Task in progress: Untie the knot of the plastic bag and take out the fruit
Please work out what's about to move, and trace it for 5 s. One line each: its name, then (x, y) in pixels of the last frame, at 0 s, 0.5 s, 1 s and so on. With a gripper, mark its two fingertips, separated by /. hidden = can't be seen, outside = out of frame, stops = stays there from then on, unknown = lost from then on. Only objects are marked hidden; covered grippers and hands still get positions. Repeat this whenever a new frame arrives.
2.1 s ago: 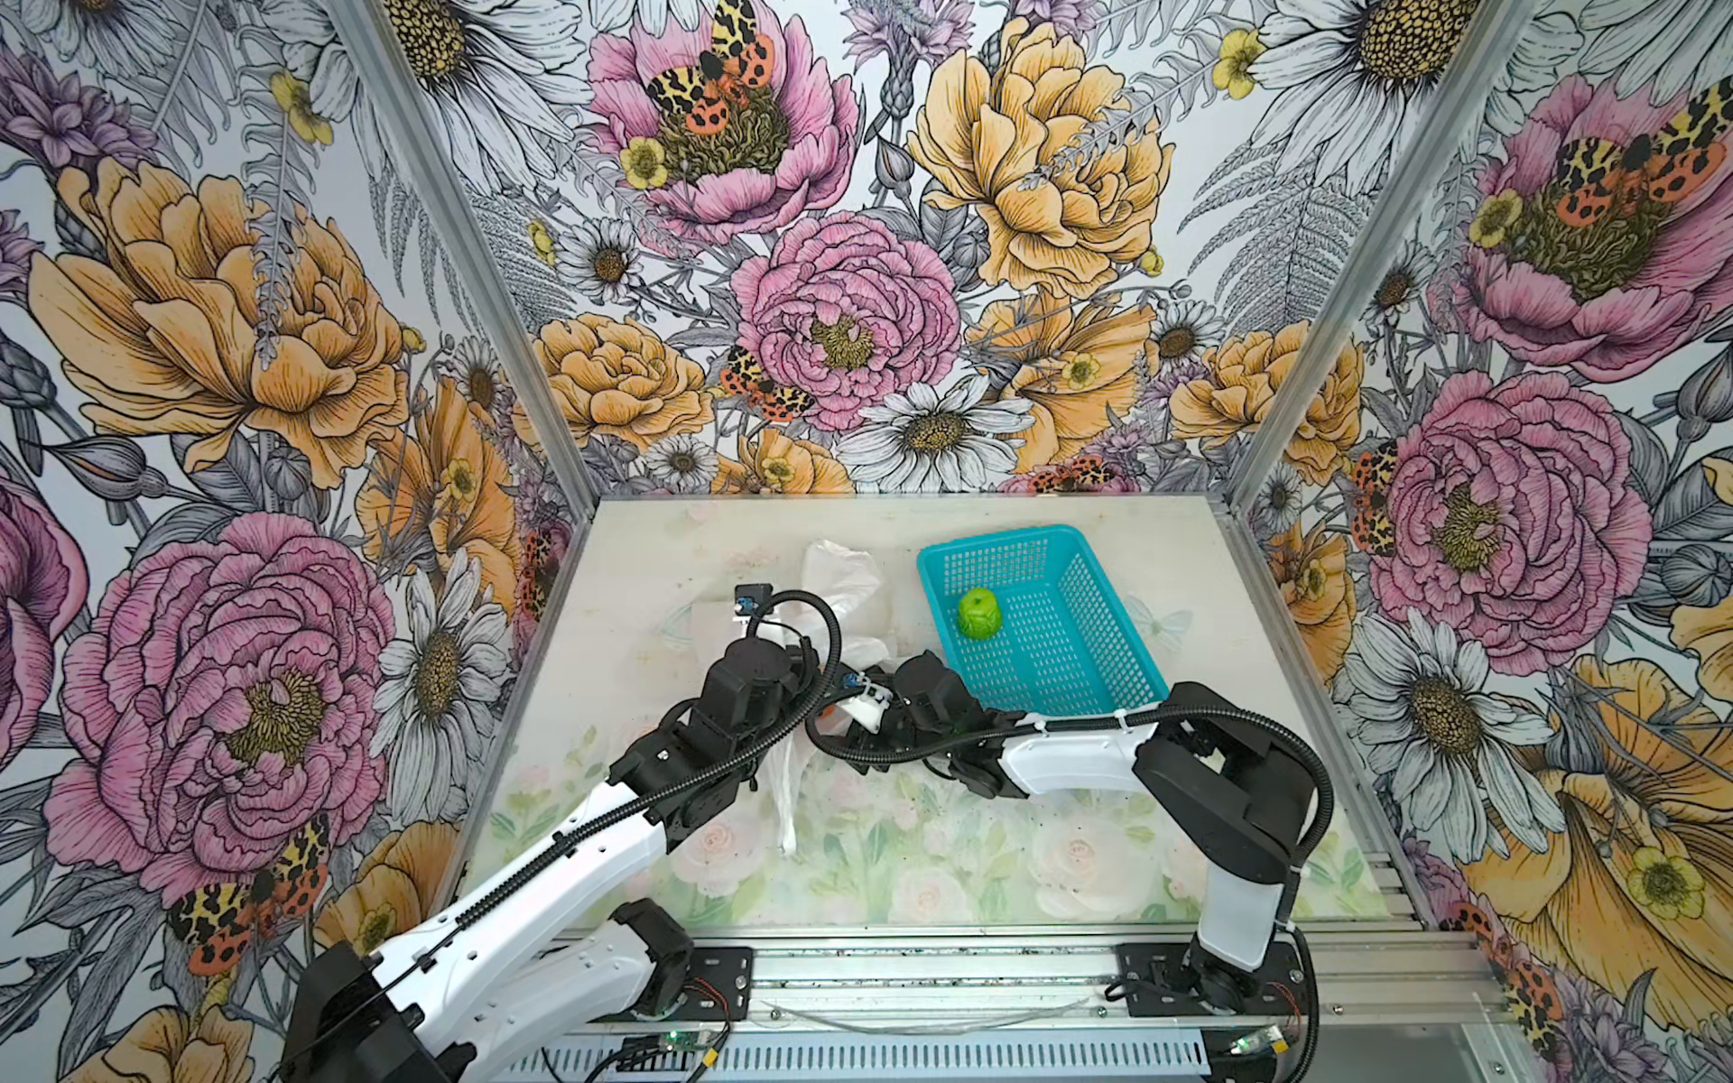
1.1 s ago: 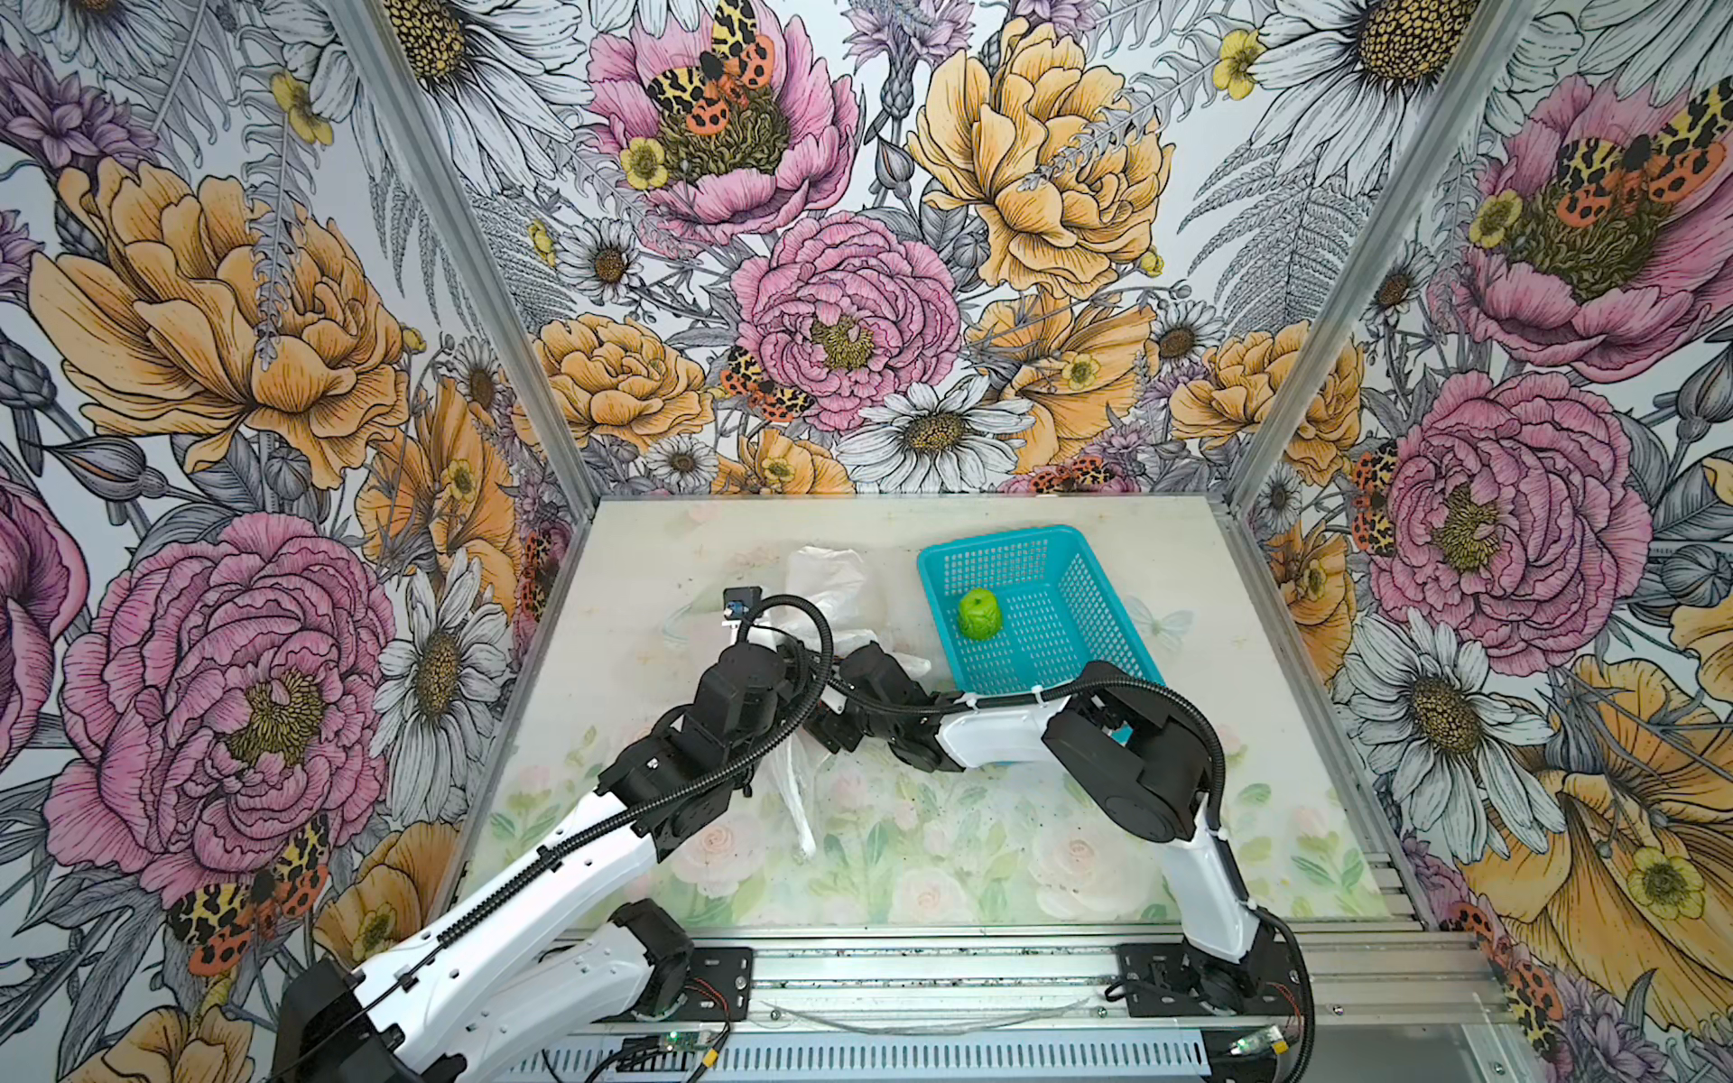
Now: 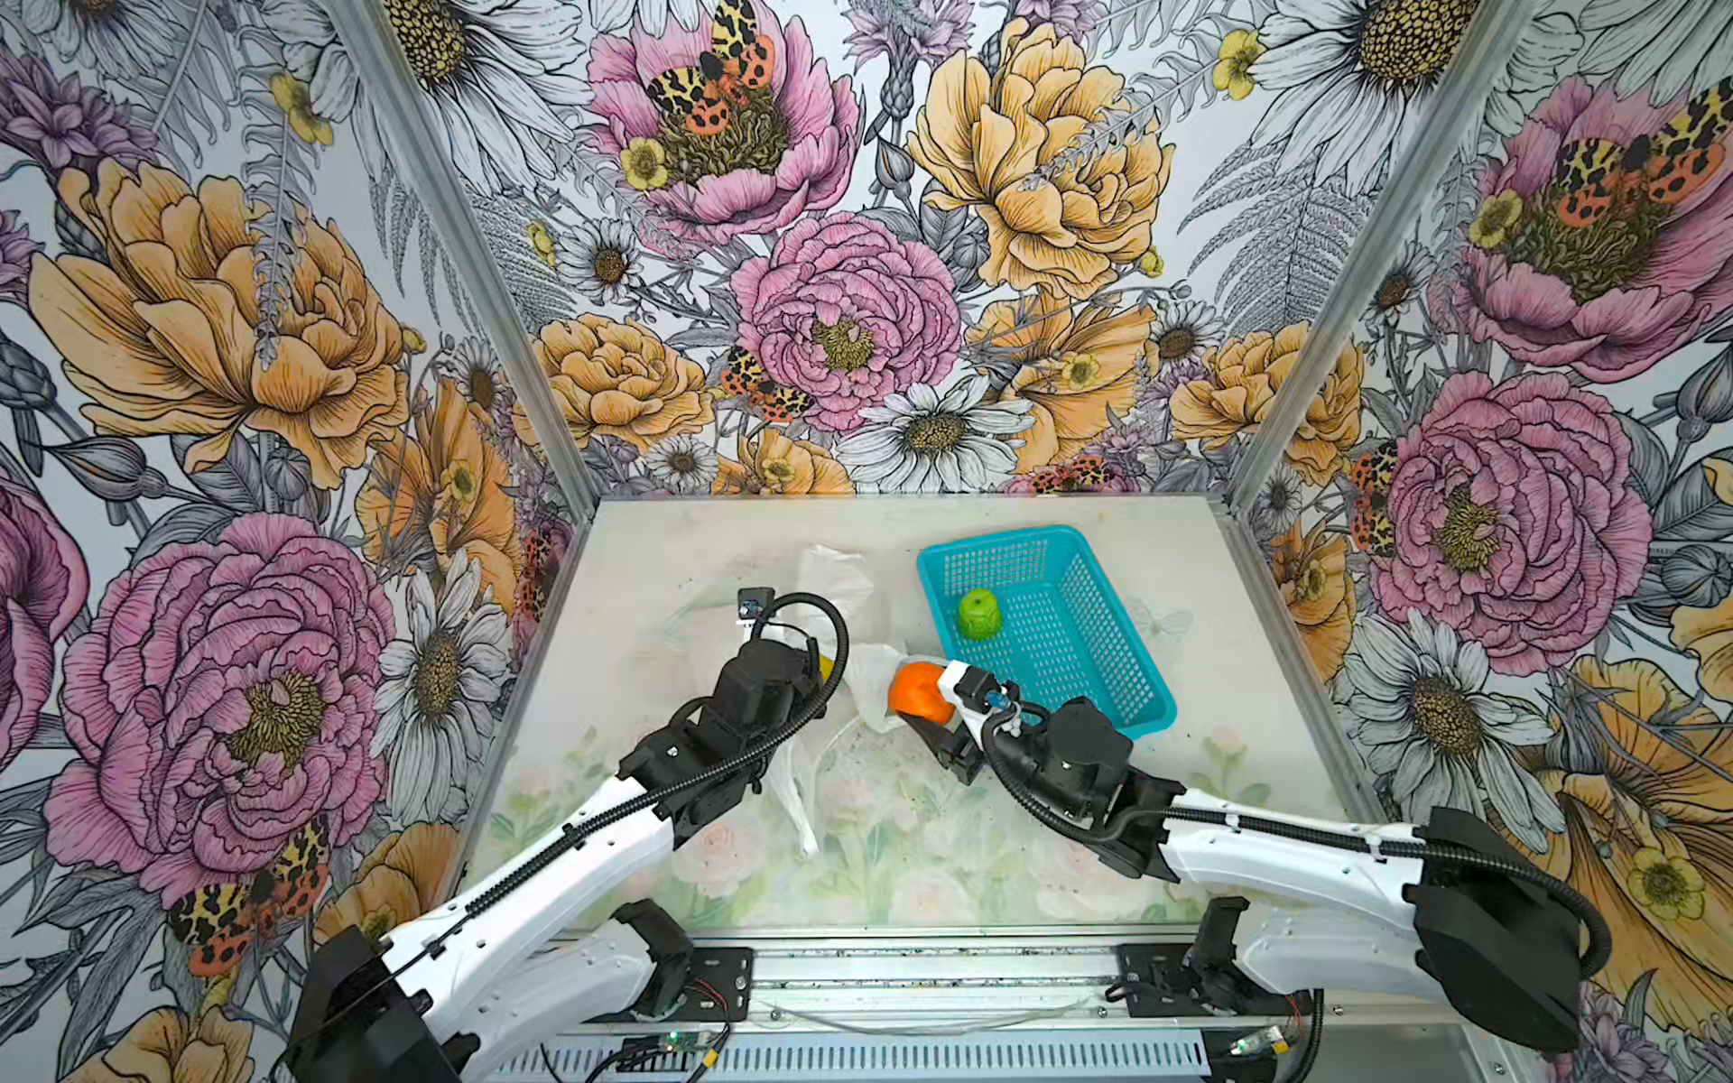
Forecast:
orange fruit: (921, 693) (1045, 590) (1024, 569) (1018, 580) (1021, 593) (1034, 606) stops
robot's right gripper: (901, 704)/(929, 668) (1021, 592)/(1060, 577) (1015, 575)/(1049, 569) (1005, 592)/(1042, 585) (1002, 590)/(1050, 581) (1013, 604)/(1059, 595) (914, 684)/(932, 652) (852, 763)/(855, 731) (822, 727)/(829, 705) (845, 683)/(862, 650) (839, 688)/(855, 654)

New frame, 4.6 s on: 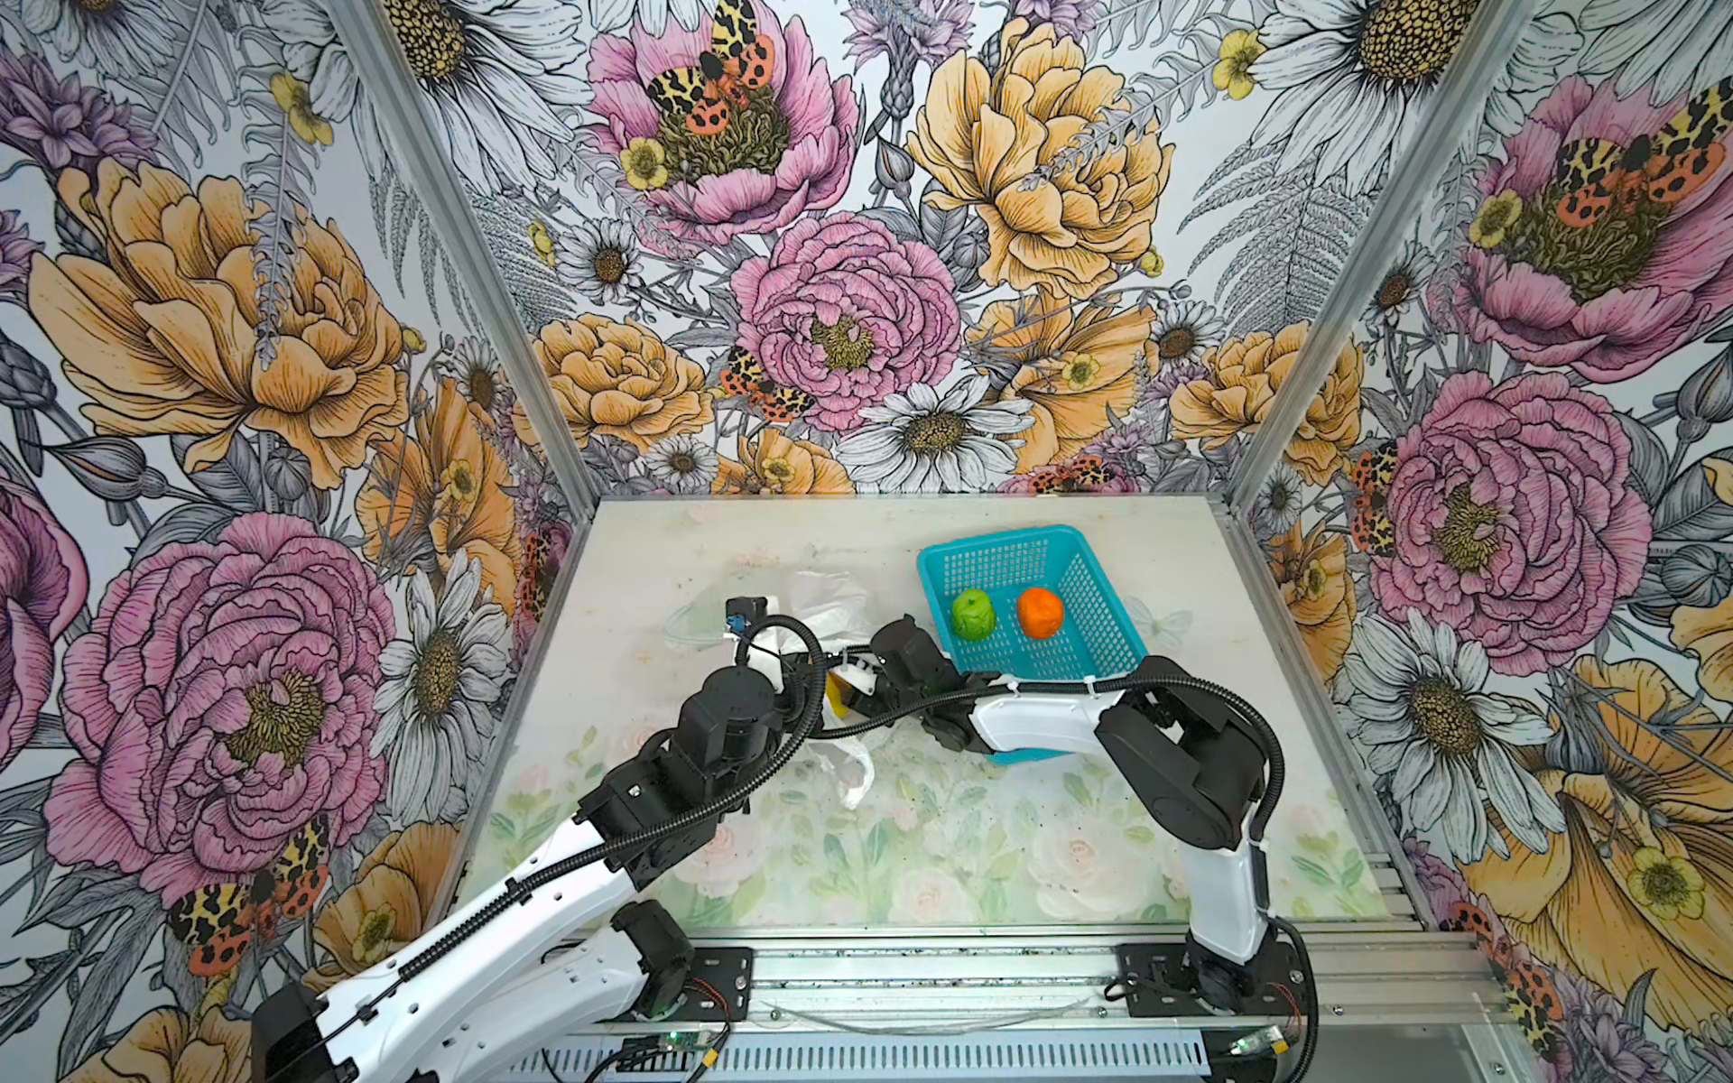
white plastic bag: (818, 653) (812, 642) (825, 650) (837, 658) (840, 661) (847, 663) (848, 664) (848, 666) (848, 669) (902, 682) (888, 693)
orange-yellow mango: (834, 693) hidden hidden (850, 674) (941, 621) (1011, 549) (1002, 571) (1003, 592) (1005, 612) stops
round yellow fruit: hidden hidden hidden hidden (823, 655) (823, 655) (825, 655) (828, 654) (831, 653) hidden (885, 639)
robot's left gripper: (807, 647)/(808, 647) (807, 647)/(808, 647) (809, 647)/(810, 647) (805, 644)/(806, 644) (806, 645)/(807, 645) (806, 645)/(807, 645) (806, 645)/(807, 645) (807, 646)/(808, 646) (807, 642)/(808, 642) (897, 575)/(898, 575) (868, 622)/(869, 622)
robot's right gripper: (844, 683)/(861, 648) (842, 682)/(853, 659) (860, 700)/(868, 682) (874, 704)/(882, 685) (957, 642)/(972, 627) (1011, 569)/(1029, 565) (998, 577)/(1014, 574) (1010, 607)/(1027, 605) (1000, 609)/(1038, 602) (991, 623)/(1014, 610) (945, 680)/(954, 663)

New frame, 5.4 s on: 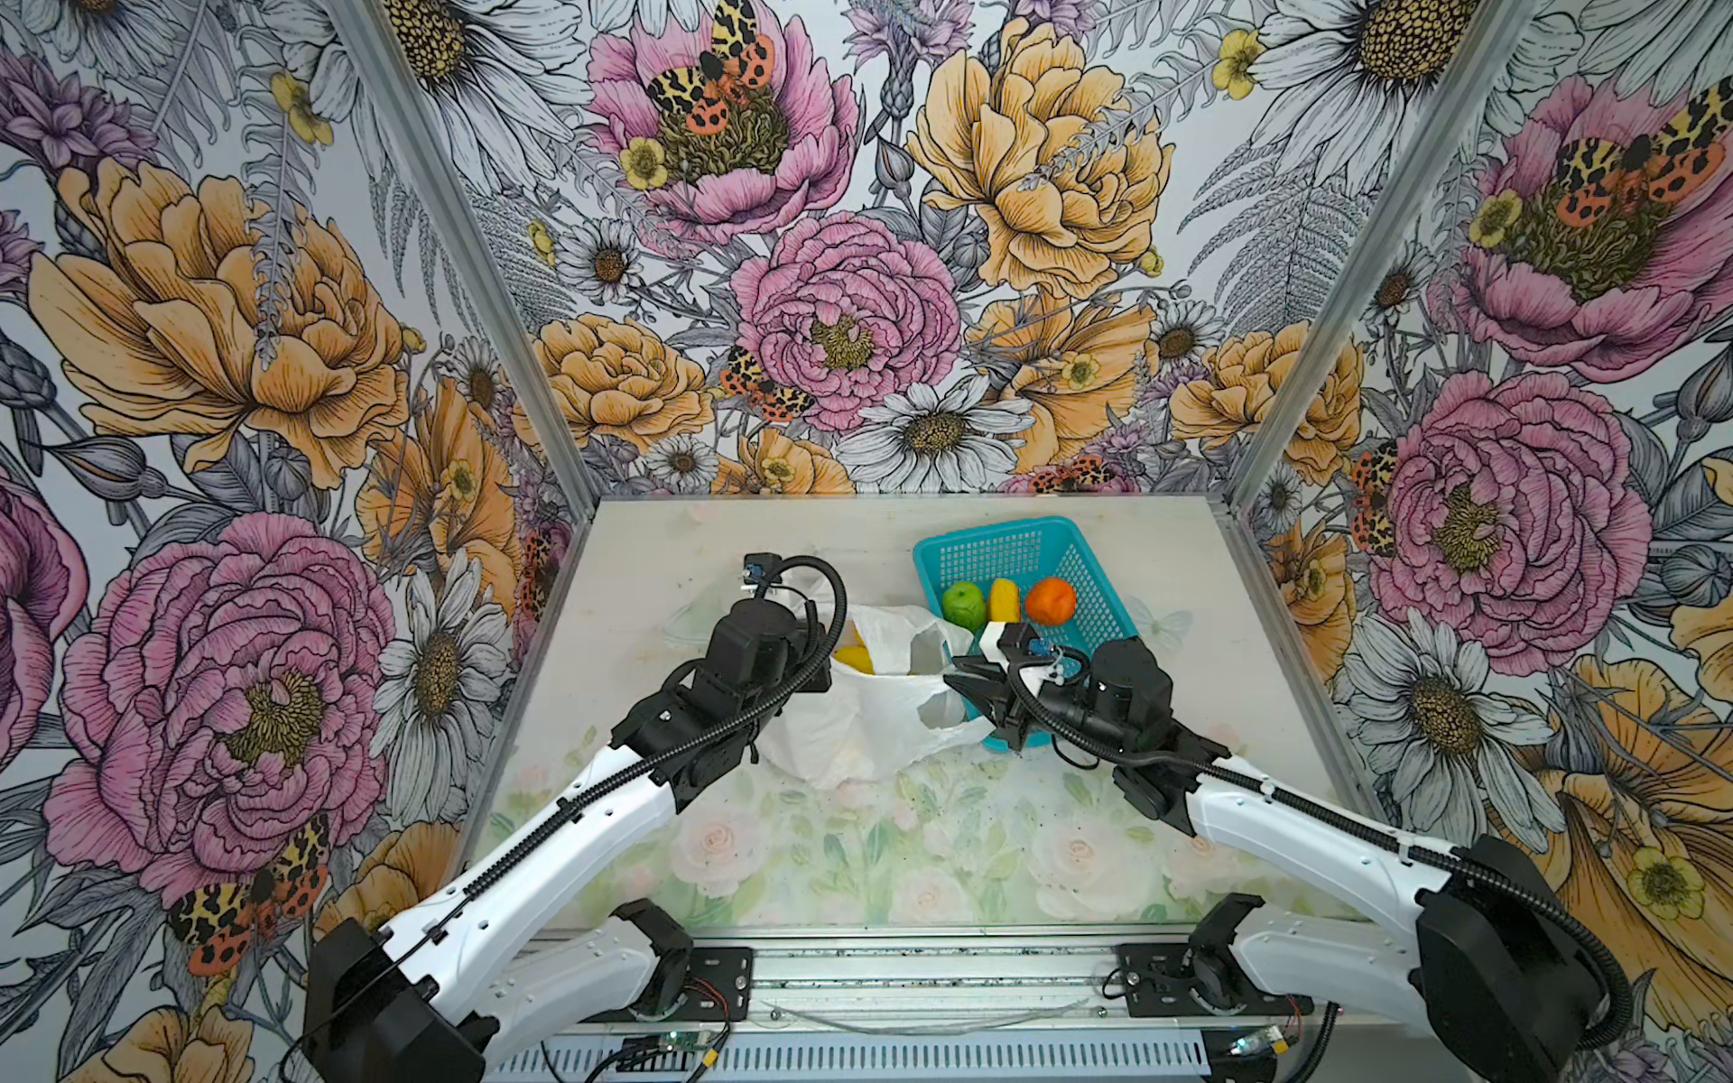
white plastic bag: (866, 693) (866, 663) (870, 665) (873, 660) (873, 646) (875, 643) (879, 655) (874, 662) stops
round yellow fruit: (850, 653) hidden (864, 626) (871, 635) hidden hidden (877, 644) (879, 656) (883, 665) (886, 671) hidden
robot's left gripper: (813, 625)/(814, 625) (841, 559)/(842, 559) (833, 574)/(834, 574) (842, 578)/(843, 578) (849, 545)/(850, 545) (844, 554)/(844, 554) (841, 572)/(842, 572) (832, 575)/(833, 576) stops
robot's right gripper: (944, 677)/(951, 663) (950, 646)/(957, 638) (995, 626)/(1004, 619) (878, 724)/(884, 704) (833, 721)/(840, 704) (884, 687)/(892, 673) (873, 707)/(888, 687) (783, 762)/(785, 756) (828, 775)/(840, 749) (876, 729)/(881, 722) (837, 729)/(869, 694)

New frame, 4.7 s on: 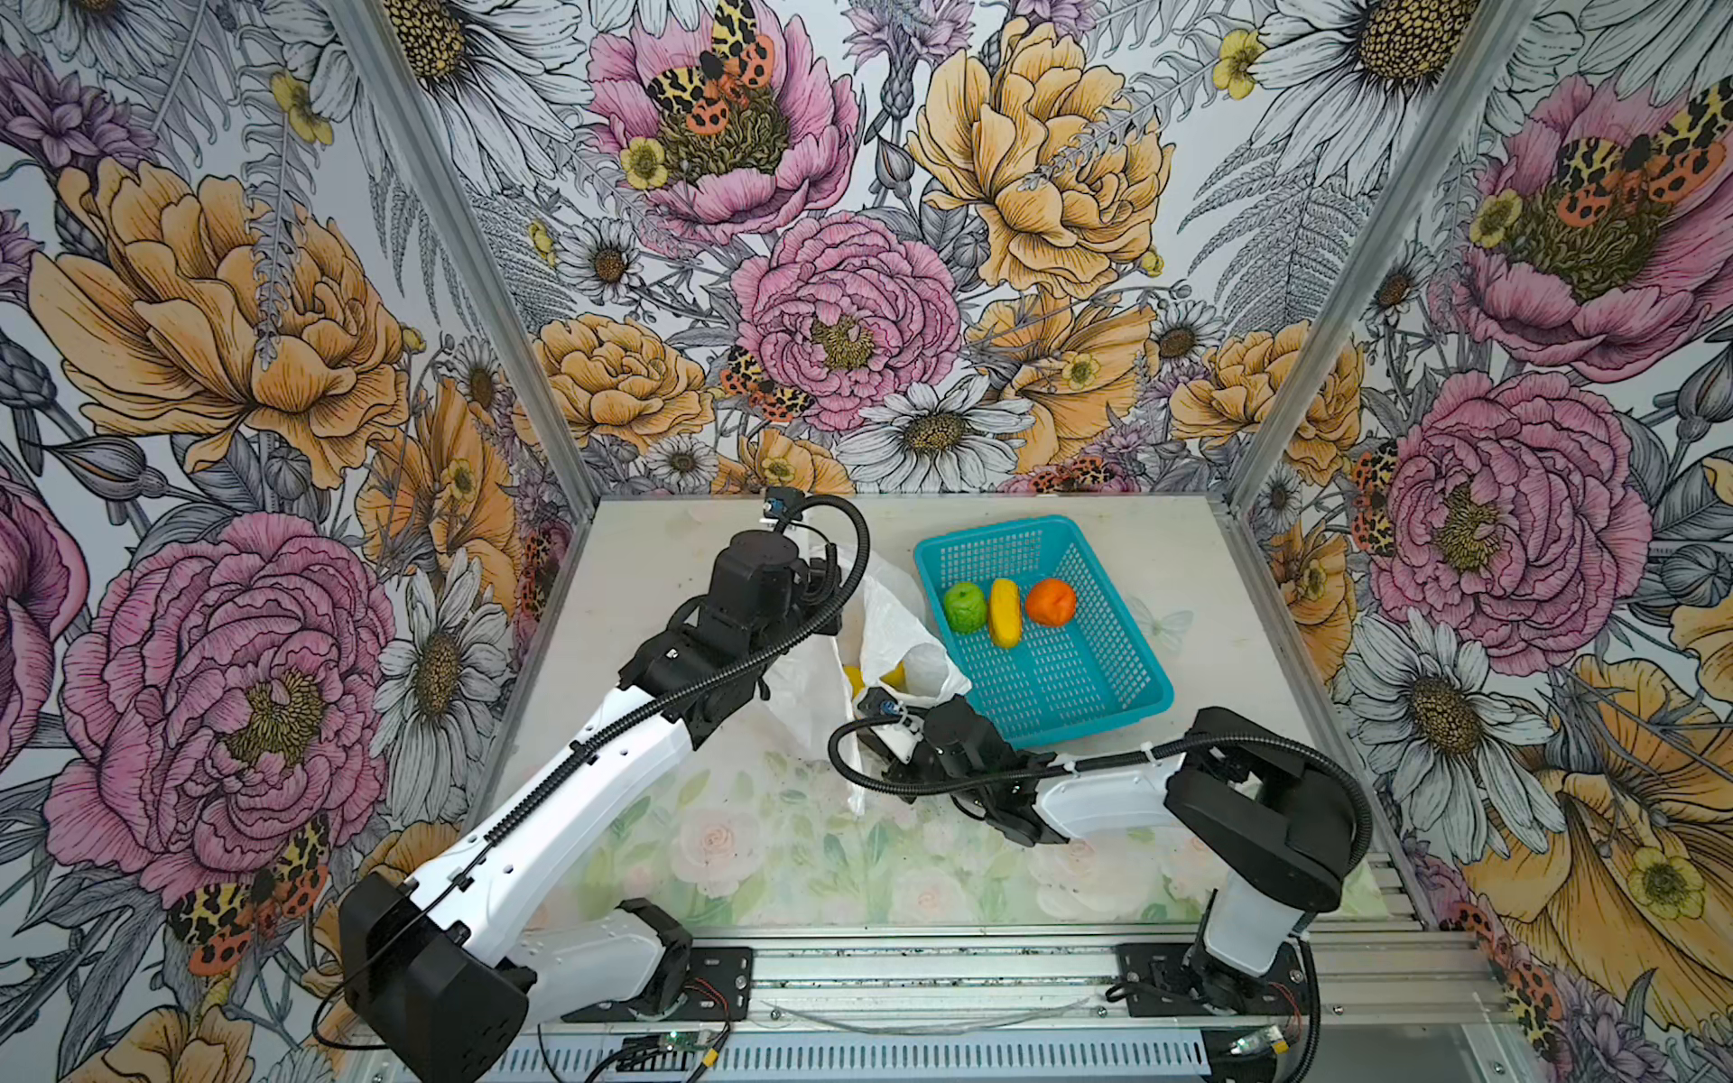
white plastic bag: (864, 663) (860, 663) (857, 663) (853, 663) (853, 662) (864, 658) (845, 604) (864, 644) stops
long yellow mango: (861, 688) hidden hidden hidden (866, 652) (864, 661) (885, 650) (1045, 558) (1031, 598) (1038, 625) (1046, 643)
pinkish-red fruit: hidden hidden hidden hidden (838, 714) (872, 720) (839, 655) (818, 639) stops
round yellow fruit: (888, 674) hidden hidden hidden (831, 663) hidden (848, 615) stops
robot's left gripper: (826, 564)/(827, 564) (828, 565)/(829, 566) (824, 569)/(825, 569) (820, 569)/(821, 569) (813, 568)/(813, 568) (810, 536)/(811, 536) (788, 485)/(789, 485) (821, 557)/(822, 557) (815, 570)/(815, 570) stops
robot's right gripper: (861, 736)/(867, 727) (836, 713)/(872, 681) (847, 712)/(863, 698) (838, 672)/(853, 657) (880, 685)/(892, 666) (858, 689)/(868, 671) (880, 681)/(889, 661) (1031, 582)/(1050, 579) (1015, 611)/(1031, 611) (1007, 607)/(1058, 613) (1056, 582)/(1107, 593)

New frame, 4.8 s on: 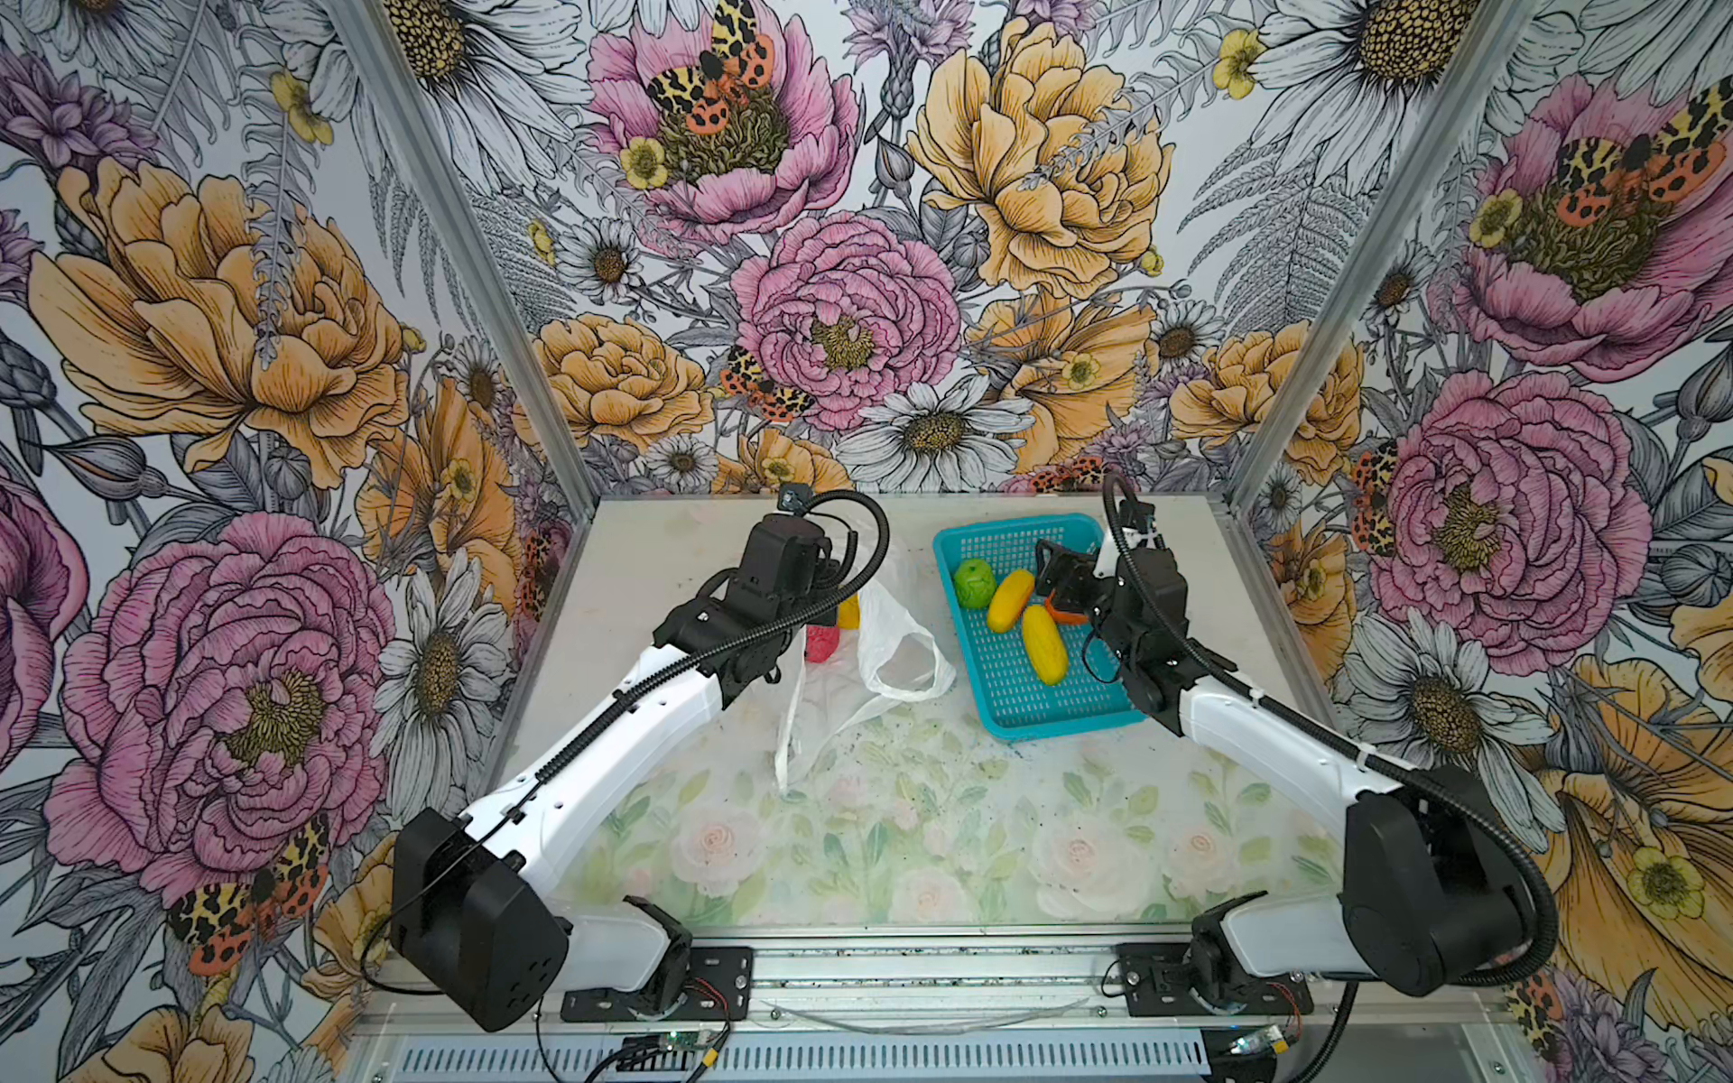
pinkish-red fruit: (818, 639) (818, 639) (818, 639) (818, 639) hidden (820, 663) (832, 667) (864, 682) (943, 658) (1042, 615) (1025, 609)
robot's right gripper: (1040, 545)/(1093, 555) (1040, 586)/(1083, 588) (920, 672)/(942, 643) (823, 718)/(838, 688) (810, 680)/(852, 645) (809, 667)/(844, 648) (826, 677)/(855, 657) (838, 696)/(865, 665) (917, 677)/(949, 645) (1040, 605)/(1077, 603) (1003, 604)/(1035, 606)

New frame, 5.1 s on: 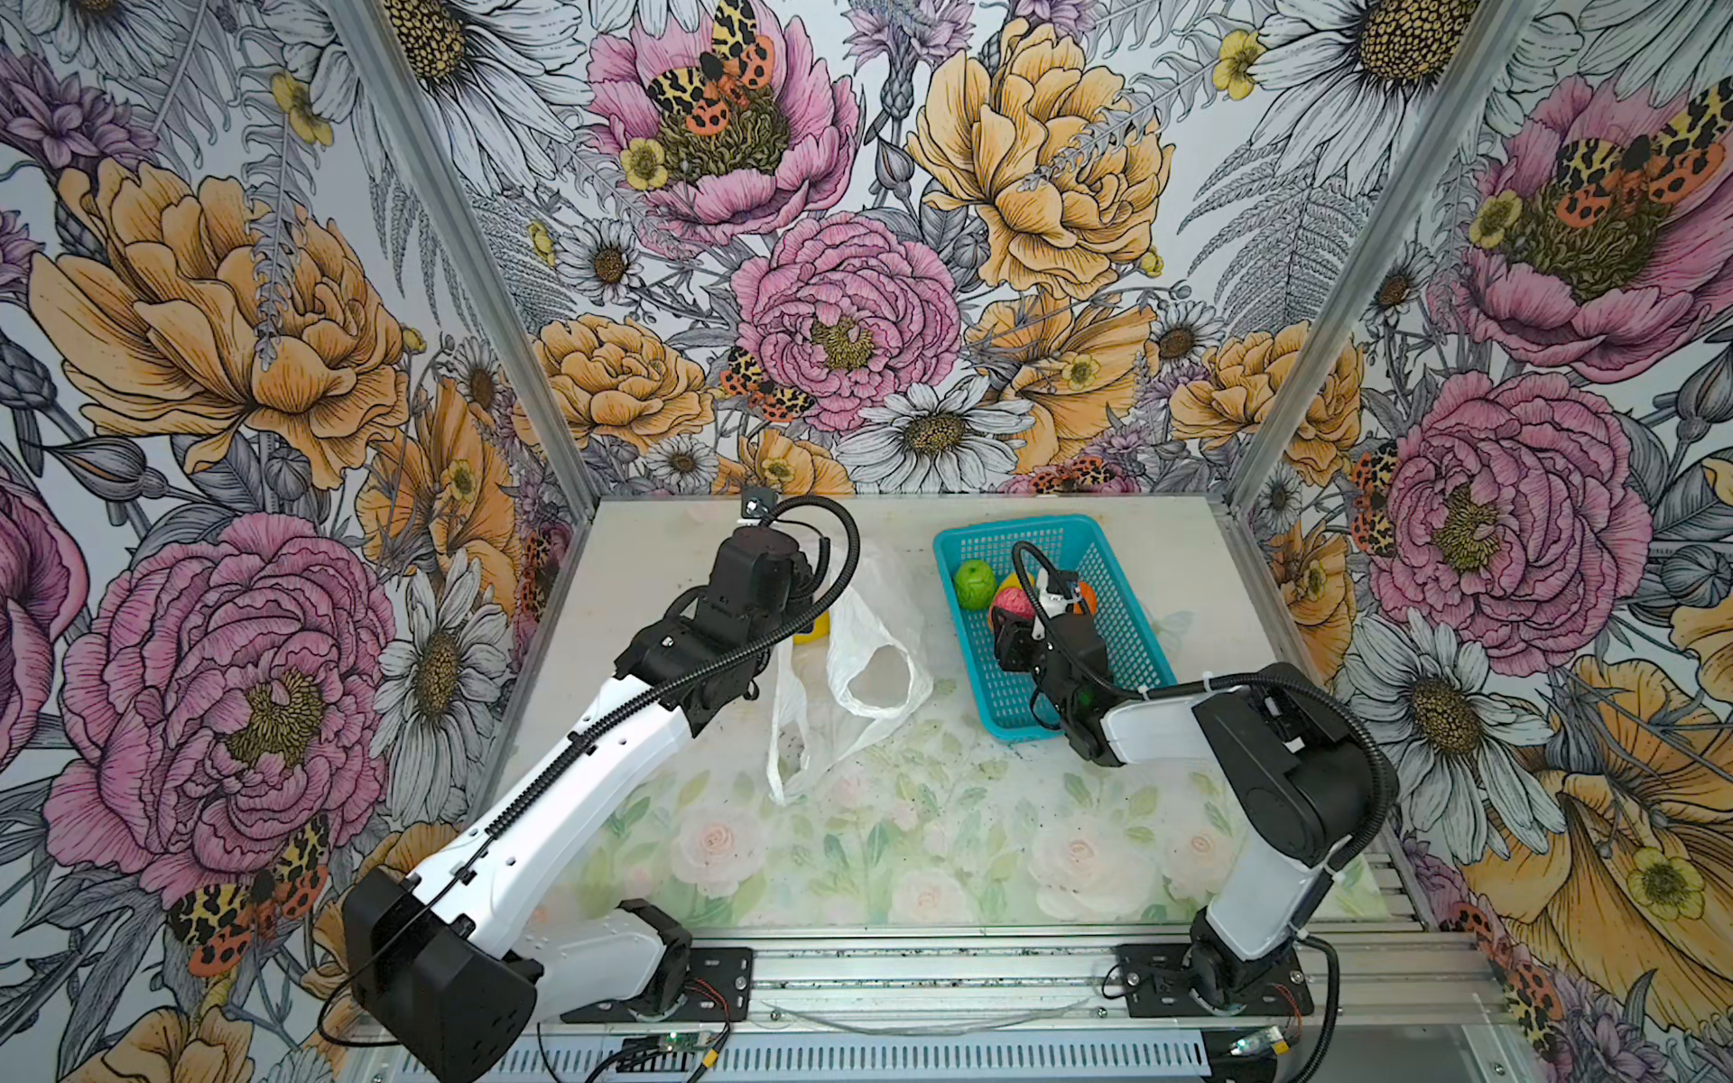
pinkish-red fruit: (1015, 609) (1024, 609) (1011, 637) (1007, 662) stops
robot's left gripper: (779, 568)/(780, 568) (777, 567)/(778, 567) (777, 567)/(778, 567) (777, 569)/(778, 569) (778, 570)/(779, 570) (782, 571)/(783, 571) (786, 571)/(787, 571) (793, 573)/(794, 573) (803, 577)/(804, 577) stops
robot's right gripper: (999, 609)/(1030, 612) (1006, 608)/(1036, 613) (995, 606)/(1037, 611) (997, 609)/(1034, 610) (944, 657)/(973, 635) (821, 763)/(830, 736) (837, 729)/(845, 710) (851, 714)/(863, 689) (857, 698)/(877, 664) (825, 669)/(869, 629) (836, 688)/(881, 644)

